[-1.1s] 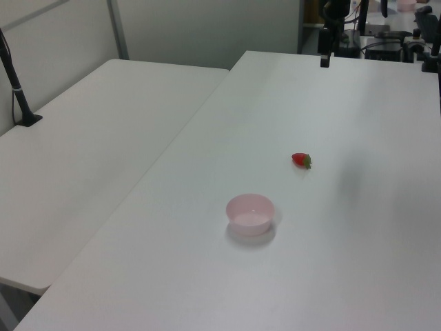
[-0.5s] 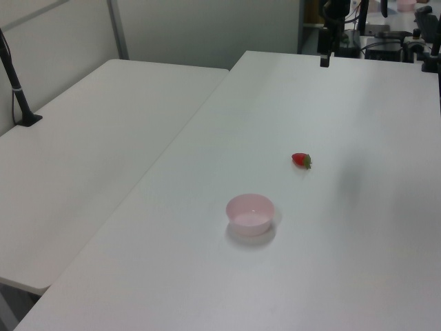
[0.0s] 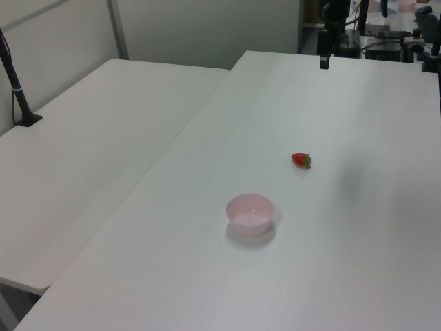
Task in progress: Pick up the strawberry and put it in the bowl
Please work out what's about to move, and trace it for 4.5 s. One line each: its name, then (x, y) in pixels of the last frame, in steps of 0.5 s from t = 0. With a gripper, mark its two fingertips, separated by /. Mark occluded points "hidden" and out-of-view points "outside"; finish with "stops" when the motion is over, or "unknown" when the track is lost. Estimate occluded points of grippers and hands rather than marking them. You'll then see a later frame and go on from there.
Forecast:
red strawberry: (301, 160) (301, 160) (301, 160) (301, 160) (298, 157) (284, 149) (268, 167) (259, 196) (254, 205) (251, 214)
gripper: (336, 55)/(325, 69) (334, 78)/(321, 91) (325, 126)/(307, 139) (313, 153)/(294, 165) (304, 161)/(295, 167) (289, 146)/(280, 153) (273, 168)/(266, 177) (262, 196)/(256, 206) (258, 202)/(252, 212) (252, 174)/(239, 192)

